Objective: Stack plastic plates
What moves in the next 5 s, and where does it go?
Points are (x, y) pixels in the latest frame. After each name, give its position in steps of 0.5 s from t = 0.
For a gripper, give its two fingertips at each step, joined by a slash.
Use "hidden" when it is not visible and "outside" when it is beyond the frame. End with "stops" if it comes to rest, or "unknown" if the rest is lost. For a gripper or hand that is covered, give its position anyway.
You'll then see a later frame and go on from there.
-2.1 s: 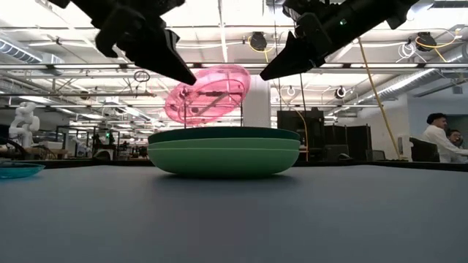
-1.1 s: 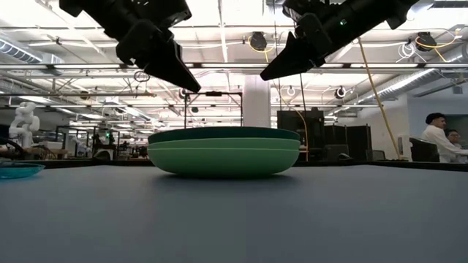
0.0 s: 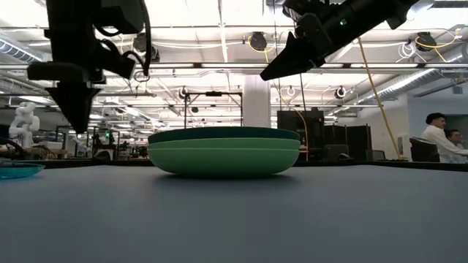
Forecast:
translucent blue plate: (9, 170) (9, 170) (9, 170) (9, 170) (11, 170) (14, 168) (32, 135) (110, 87) (155, 85) (188, 94) (208, 106)
robot's left gripper: (86, 131)/(83, 133) (22, 130)/(21, 130) outside outside outside outside (11, 137)/(11, 137) (111, 68)/(111, 68) (180, 57)/(180, 57) (203, 59)/(203, 59) (216, 87)/(217, 88)

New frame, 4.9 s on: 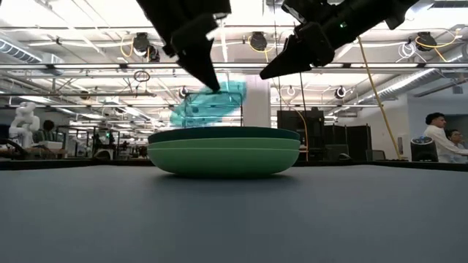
robot's left gripper: (216, 86)/(217, 86) (212, 89)/(214, 90) (178, 34)/(177, 36) (141, 7)/(140, 7) (161, 6)/(159, 4) (172, 41)/(170, 40) (168, 52)/(165, 49) (139, 43)/(136, 39) (120, 50)/(117, 46) (110, 55)/(106, 51) (110, 59)/(106, 55)
robot's right gripper: (262, 74)/(262, 73) (263, 76)/(263, 74) (263, 75)/(263, 74) (280, 58)/(279, 59) (300, 46)/(300, 48) (309, 52)/(308, 53) (323, 50)/(322, 53) (340, 45)/(338, 49) (353, 50)/(350, 54) (358, 53)/(355, 57) (358, 48)/(356, 52)

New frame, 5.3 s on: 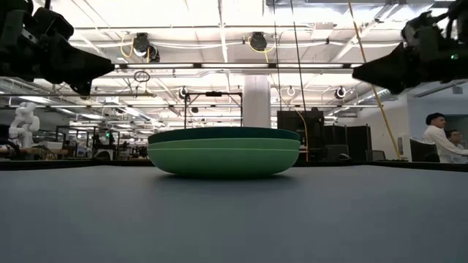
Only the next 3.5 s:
robot's right gripper: (355, 77)/(354, 80) (355, 94)/(353, 97) stops

